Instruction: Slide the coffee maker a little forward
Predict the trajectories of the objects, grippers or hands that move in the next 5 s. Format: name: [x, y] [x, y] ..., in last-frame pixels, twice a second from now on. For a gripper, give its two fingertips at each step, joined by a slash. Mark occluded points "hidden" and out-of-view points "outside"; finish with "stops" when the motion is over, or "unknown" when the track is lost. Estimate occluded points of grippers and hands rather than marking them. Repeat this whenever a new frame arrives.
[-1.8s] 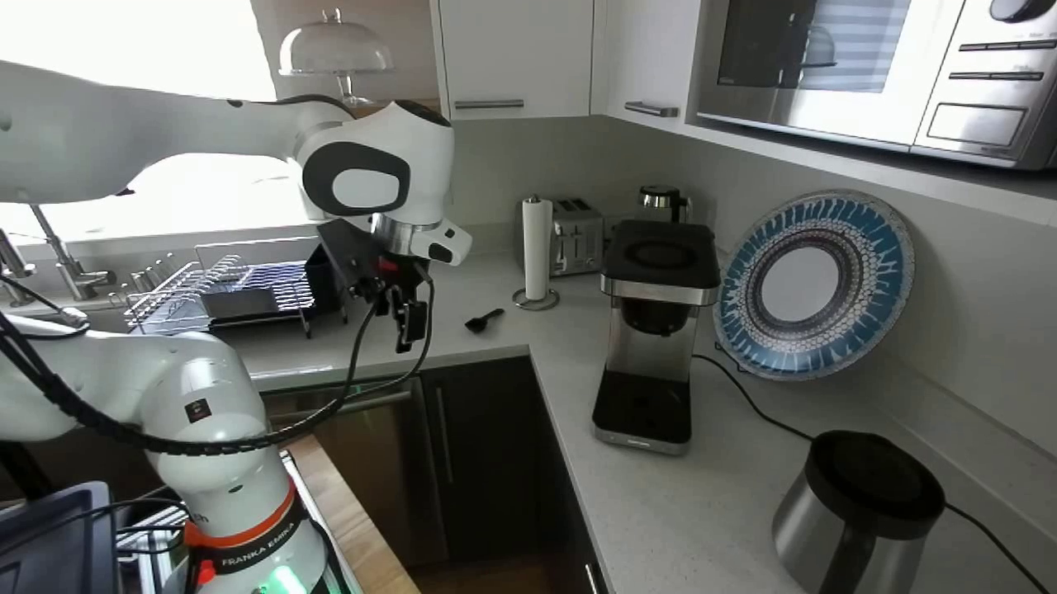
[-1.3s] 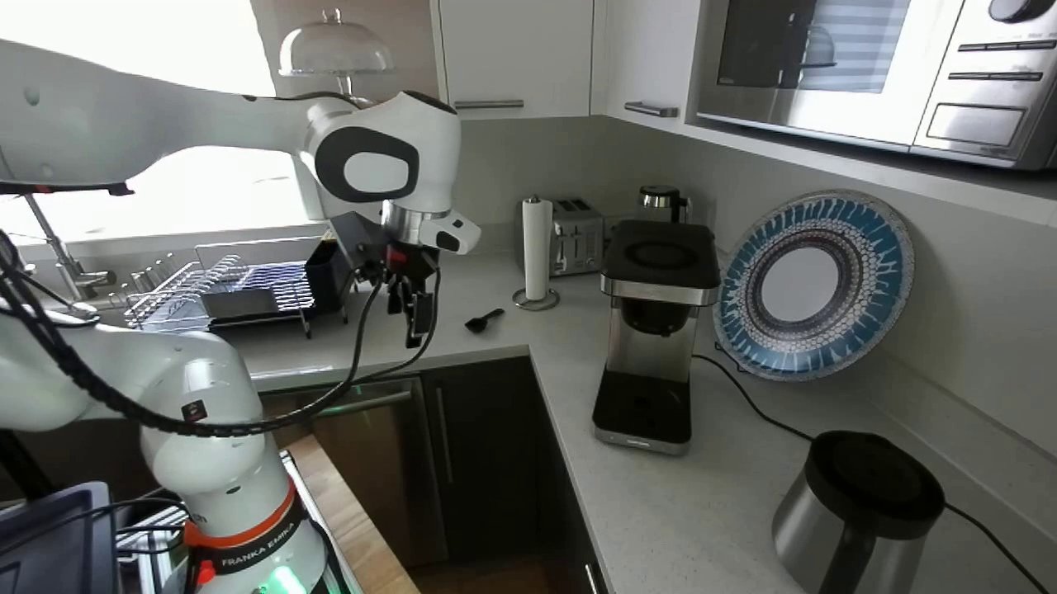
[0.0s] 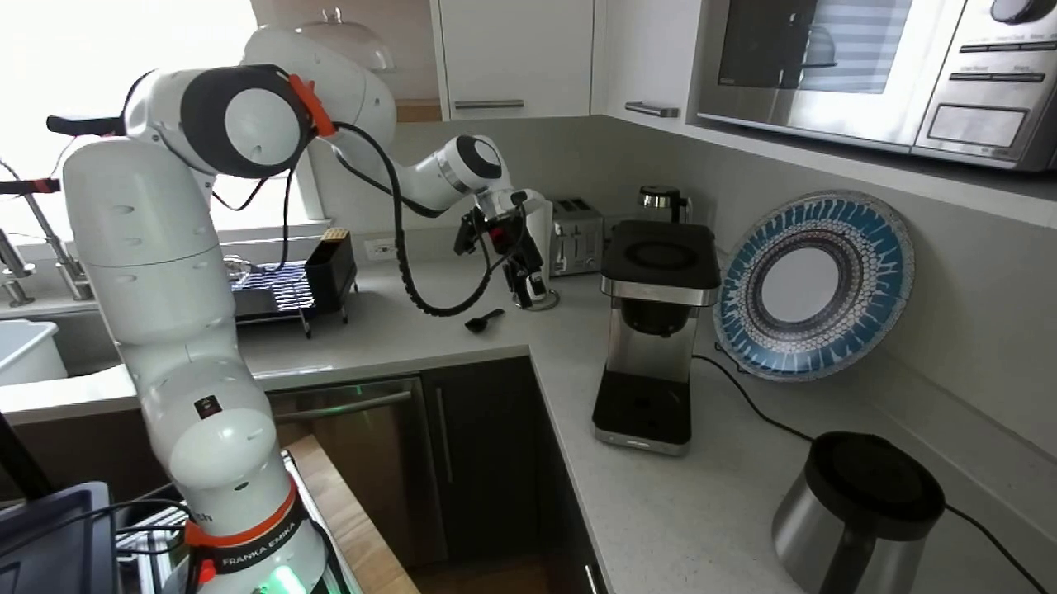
gripper: [543, 294]/[530, 307] [546, 292]/[534, 305] [548, 289]/[536, 307] [564, 292]/[556, 317] [595, 315]/[593, 323] [612, 314]/[612, 314] [615, 316]/[615, 316] [617, 330]/[617, 330] [628, 340]/[628, 340] [630, 343]/[629, 343] [614, 351]/[614, 351]

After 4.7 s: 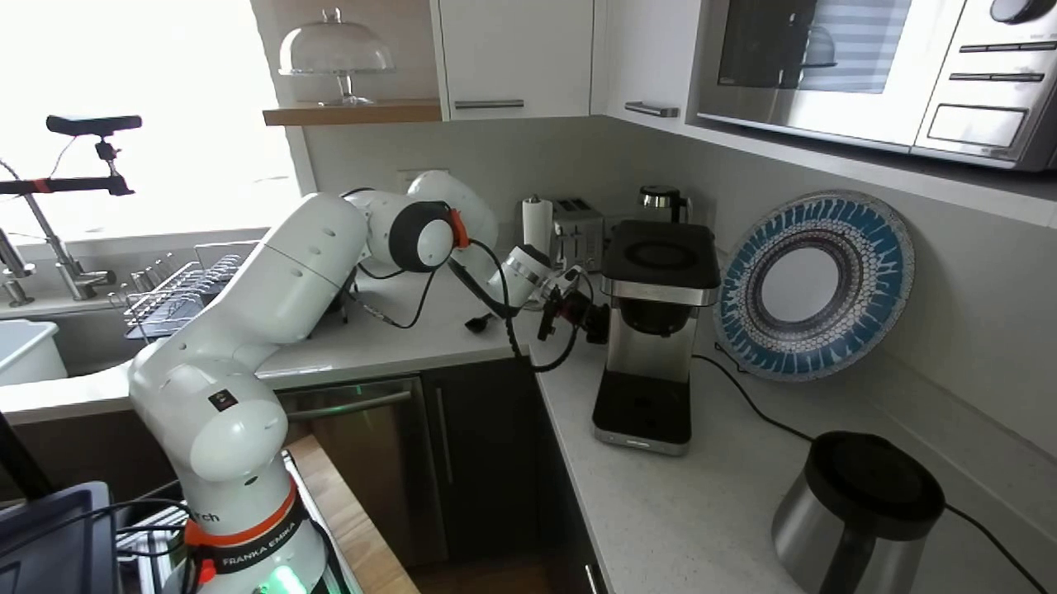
gripper: [628, 344]/[627, 344] [610, 355]/[610, 356] [610, 354]/[610, 355] [614, 350]/[614, 350] [646, 345]/[646, 346] [654, 347]/[654, 347] [654, 348]/[654, 348] [651, 349]/[651, 349] [644, 350]/[644, 350] [631, 350]/[631, 350] [620, 348]/[620, 348]

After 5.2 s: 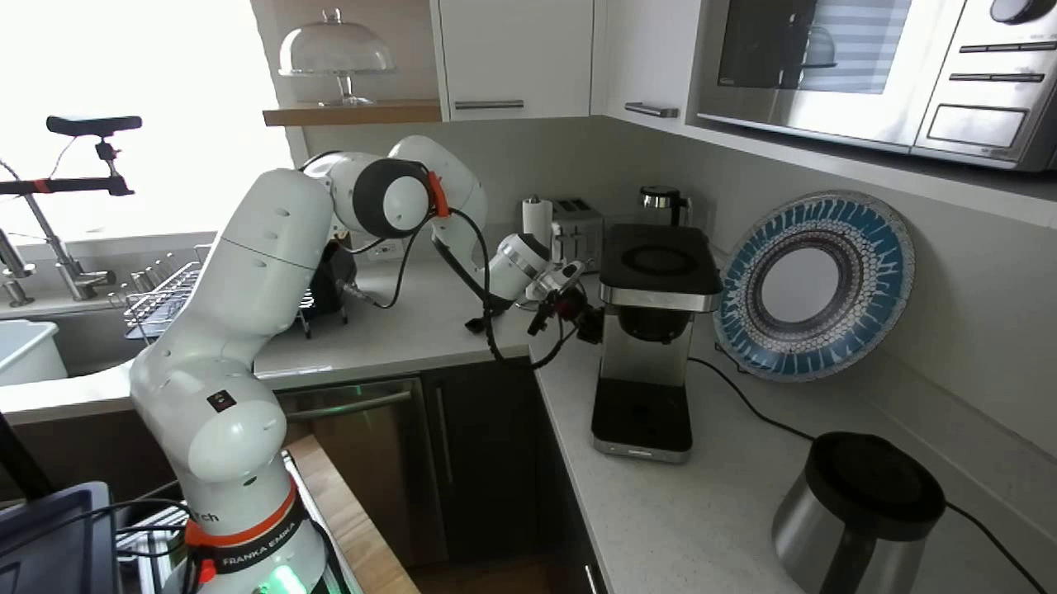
black and silver coffee maker: [651, 338] [651, 338] [651, 338] [651, 338] [651, 339] [651, 340] [649, 342] [648, 345] [644, 349] [641, 352] [637, 356]
gripper: [620, 348]/[620, 348] [623, 344]/[622, 344] [633, 338]/[633, 338] [633, 351]/[633, 351] [633, 351]/[633, 351] [630, 353]/[630, 353] [621, 355]/[621, 356] [609, 358]/[609, 359] [596, 367]/[596, 367] [586, 369]/[586, 369] [597, 355]/[597, 355]

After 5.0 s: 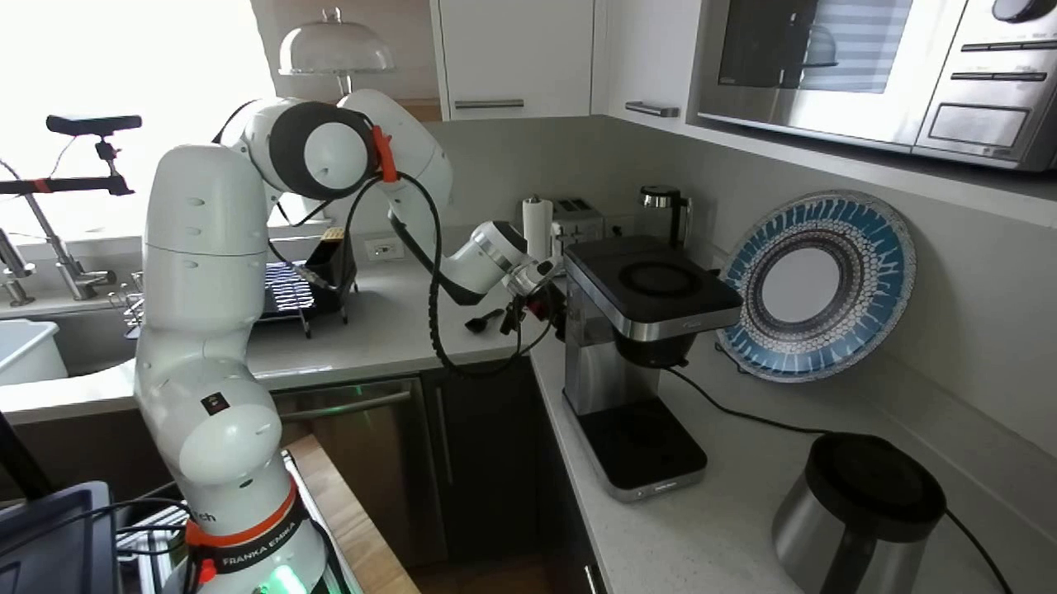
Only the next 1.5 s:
gripper: [597, 355]/[597, 355] [570, 329]/[570, 329] [517, 334]/[517, 334] [495, 324]/[481, 318]

